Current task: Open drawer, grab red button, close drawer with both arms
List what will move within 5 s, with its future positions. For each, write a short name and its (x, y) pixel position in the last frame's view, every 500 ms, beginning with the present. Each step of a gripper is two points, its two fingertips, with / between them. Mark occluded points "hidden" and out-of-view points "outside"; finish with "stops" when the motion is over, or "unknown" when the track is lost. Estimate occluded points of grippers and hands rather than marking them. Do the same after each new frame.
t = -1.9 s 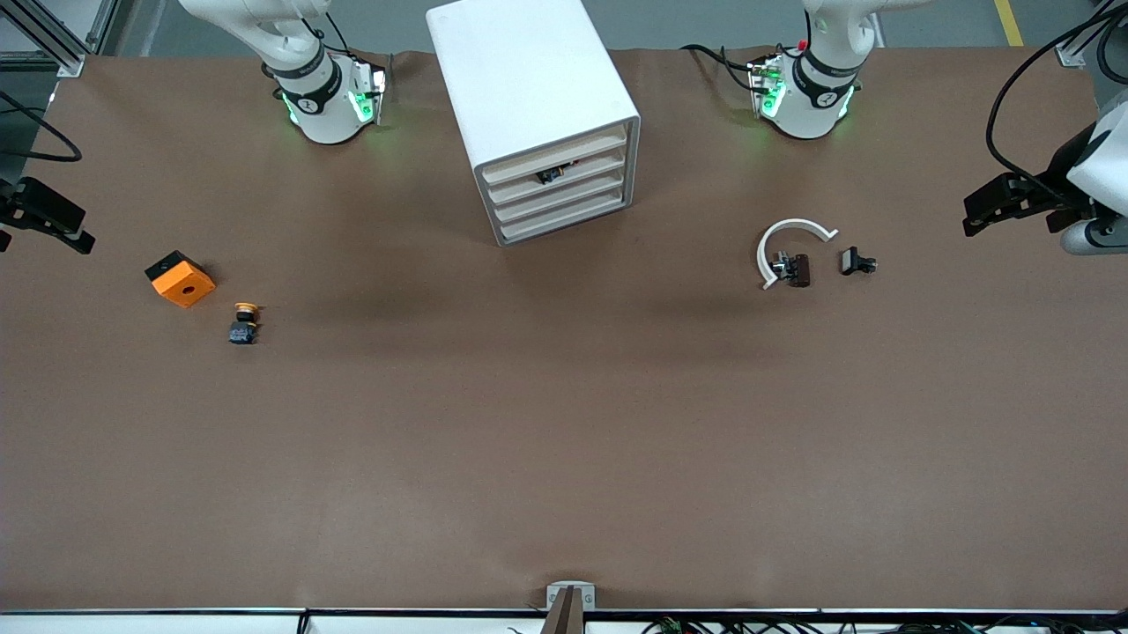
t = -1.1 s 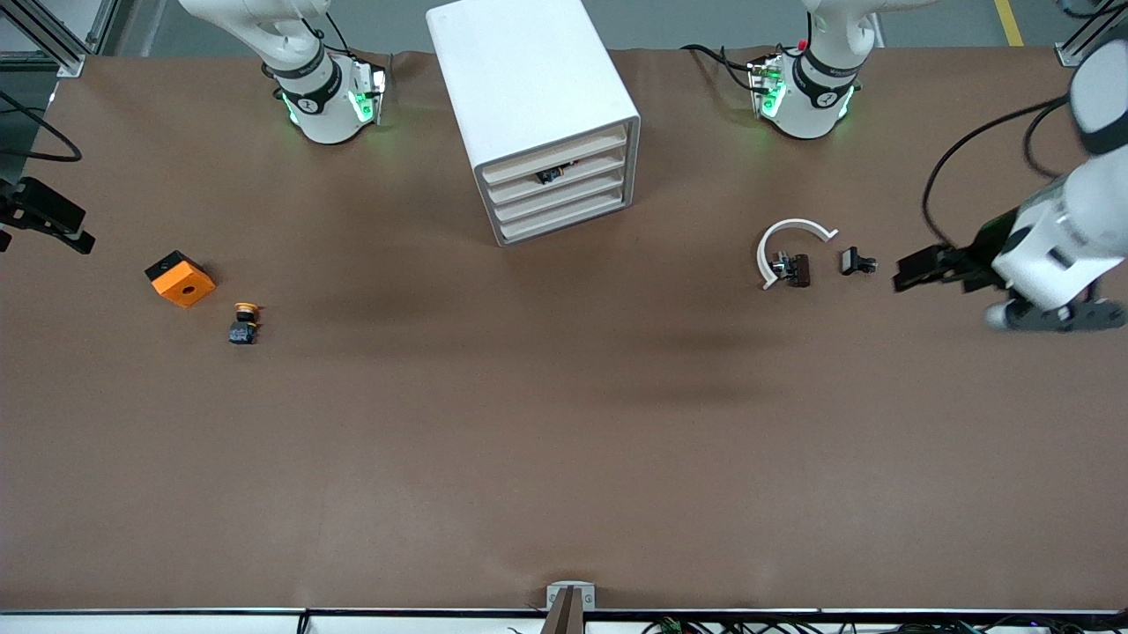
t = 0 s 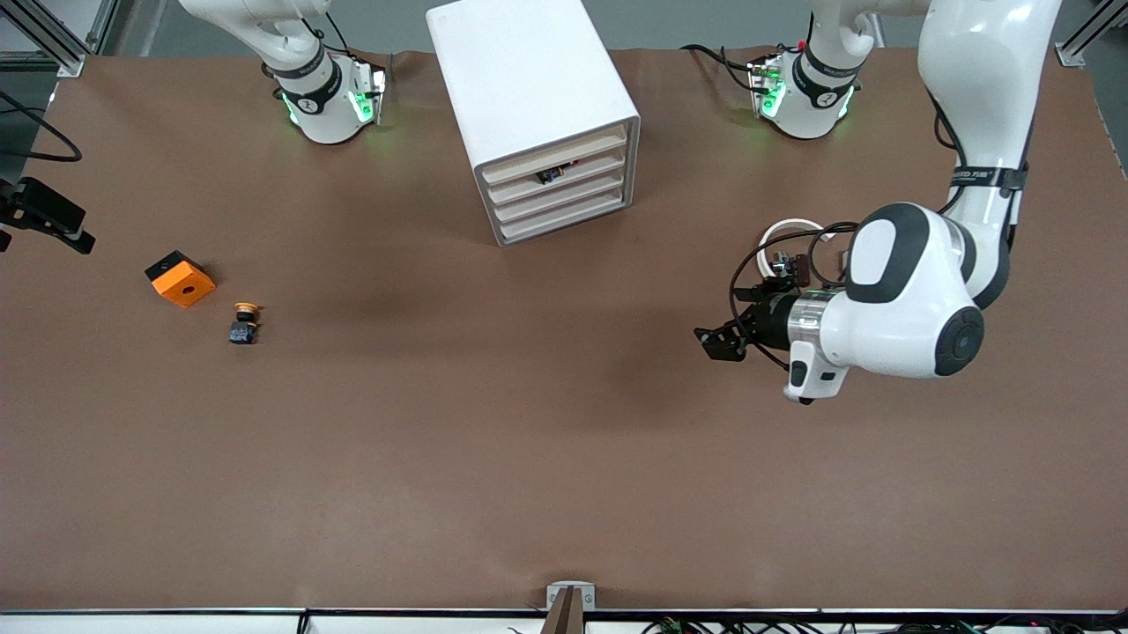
robot's left gripper: (696, 332)/(731, 294) (656, 308)/(680, 260) (654, 301)/(676, 255) (645, 276)/(665, 230) (632, 269)/(650, 225) (591, 239)/(605, 197) (580, 222)/(591, 183) (576, 204)/(585, 168) (578, 205)/(584, 178) (573, 198)/(577, 176) (567, 184)/(568, 165)
robot's right gripper: (10, 246)/(89, 248) (11, 245)/(89, 248) (10, 246)/(89, 248) (11, 246)/(89, 248) (40, 254)/(117, 253) (132, 241)/(205, 239) (191, 246)/(261, 247) (208, 251)/(277, 252) (227, 251)/(295, 250) (234, 250)/(301, 248) (264, 238)/(329, 243)

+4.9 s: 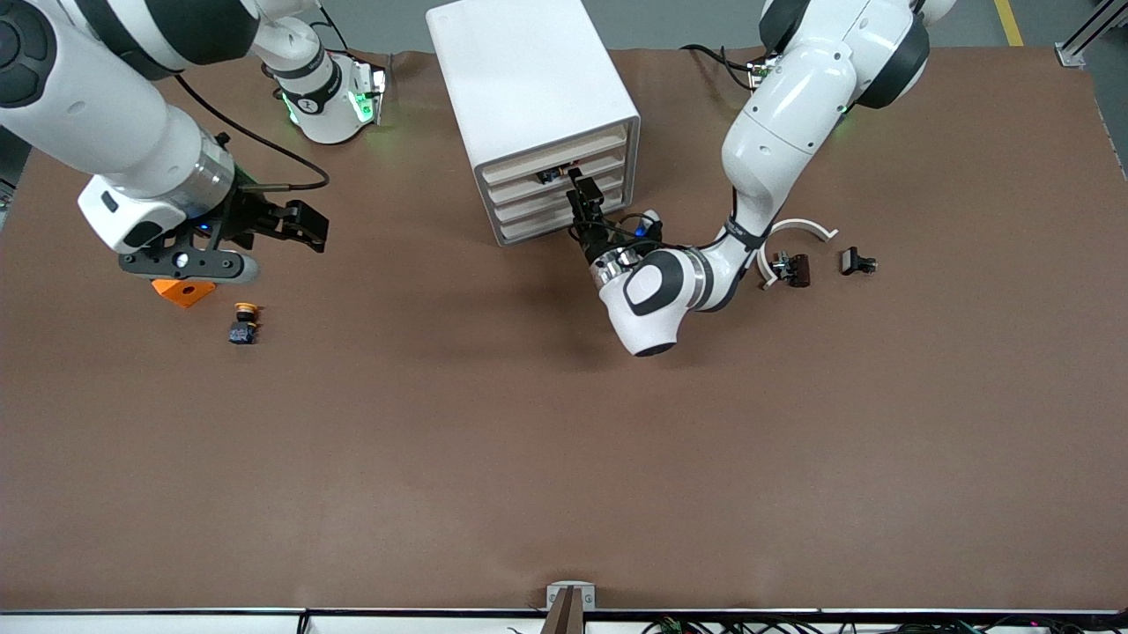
red push button: (557, 171) (557, 171) (557, 171) (559, 172) (568, 185) (579, 212) (587, 232) stops
white drawer: (541, 136) (541, 136) (541, 136) (542, 138) (550, 154) (562, 183) (571, 204) stops
robot's left gripper: (569, 188)/(571, 169) (566, 180)/(567, 163) (566, 175)/(567, 167) (569, 177)/(569, 172) (577, 194)/(578, 190) (592, 223)/(593, 218) (607, 260)/(610, 246) (651, 329)/(660, 286) (761, 382)/(771, 328) (799, 389)/(813, 334) (841, 418)/(859, 367)
robot's right gripper: (253, 242)/(319, 245) (284, 229)/(347, 238) (317, 215)/(378, 233) (358, 203)/(415, 227) (411, 190)/(464, 221) (470, 188)/(516, 223) (522, 198)/(562, 234) (549, 207)/(584, 243) (553, 222)/(586, 259) (550, 229)/(582, 265) (556, 233)/(582, 263)

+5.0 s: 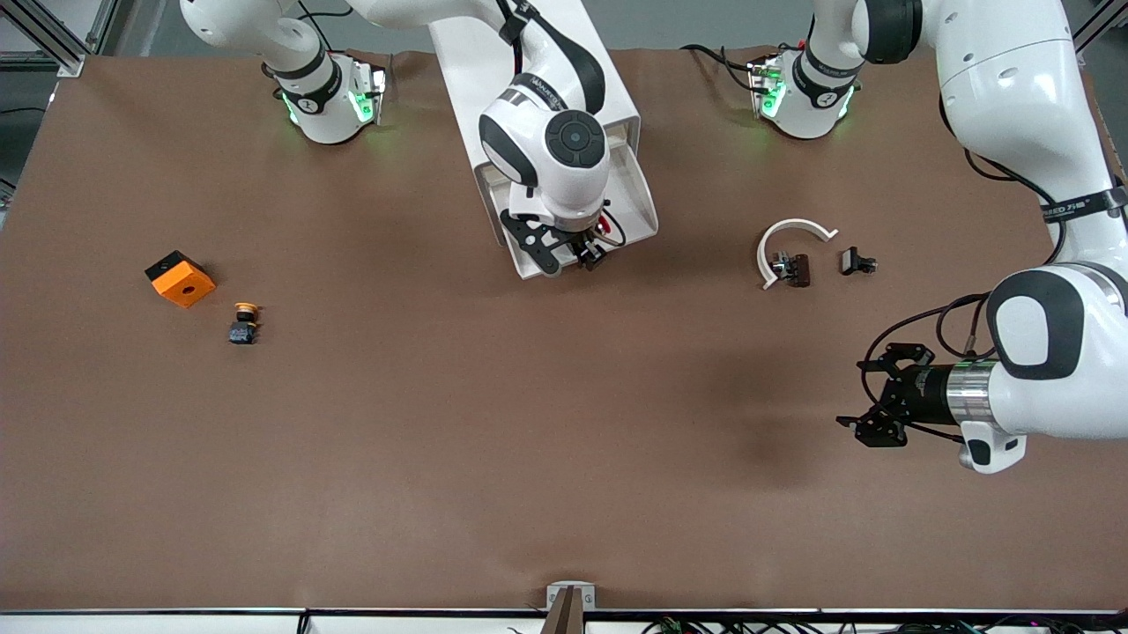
red push button: (587, 232) (587, 232) (587, 232) (585, 215) (582, 198) (479, 188) (353, 212) (276, 257) (285, 290) (277, 309) (284, 319)
white drawer: (571, 204) (571, 204) (571, 204) (571, 204) (571, 204) (571, 204) (571, 204) (571, 204) (571, 204) (570, 201) (559, 179)
robot's left gripper: (841, 418)/(859, 367) (887, 411)/(919, 369) (880, 412)/(926, 380) (829, 405)/(878, 376) (794, 396)/(842, 365) (735, 383)/(781, 355) (653, 376)/(696, 352) (618, 327)/(662, 307) (595, 296)/(640, 280) (568, 270)/(614, 258) (550, 246)/(595, 233)
robot's right gripper: (556, 233)/(582, 262) (563, 229)/(588, 257) (569, 231)/(588, 252) (572, 234)/(586, 249) (570, 207)/(585, 224) (461, 187)/(483, 203) (328, 226)/(353, 235) (259, 276)/(284, 278) (271, 307)/(294, 309) (259, 325)/(280, 326) (272, 332)/(291, 333)

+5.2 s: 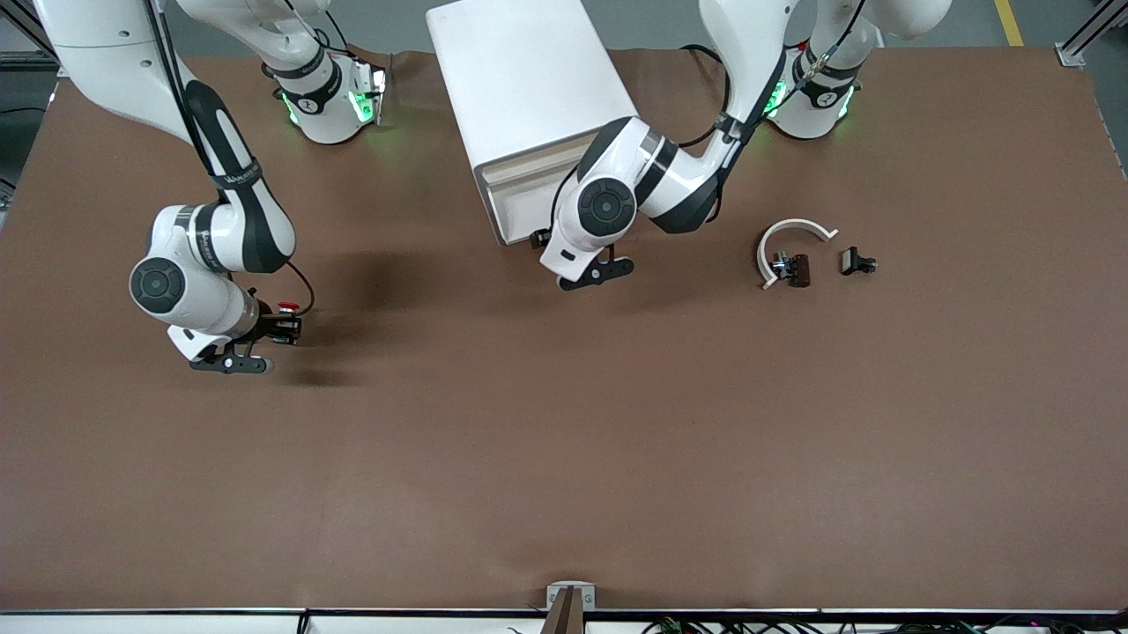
white drawer: (555, 171) (548, 151) (541, 136) stops
robot's left gripper: (545, 239)/(590, 226) (536, 222)/(581, 210) (529, 209)/(573, 196) (528, 204)/(571, 191) (555, 257)/(598, 237) (708, 365)/(750, 336) (810, 403)/(850, 368) (963, 390)/(1003, 351) (1039, 305)/(1097, 281) (1004, 207)/(1074, 190) (973, 198)/(1044, 185)
robot's right gripper: (272, 332)/(292, 334) (274, 337)/(293, 338) (269, 338)/(295, 340) (252, 331)/(297, 334) (221, 305)/(272, 311) (163, 262)/(221, 269) (105, 260)/(170, 269) (72, 254)/(142, 262) (61, 249)/(131, 257) (49, 249)/(119, 258) (51, 249)/(122, 258)

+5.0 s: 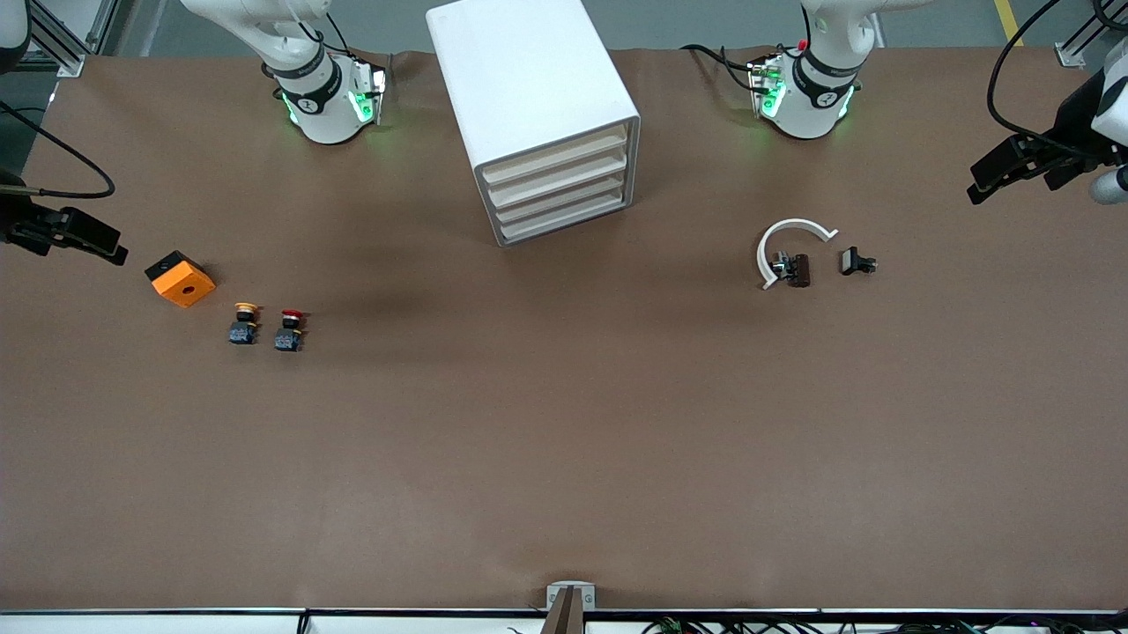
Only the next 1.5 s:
robot's right gripper: (51, 249)/(122, 258) (49, 250)/(121, 257) (19, 237)/(96, 243) (18, 237)/(94, 243)

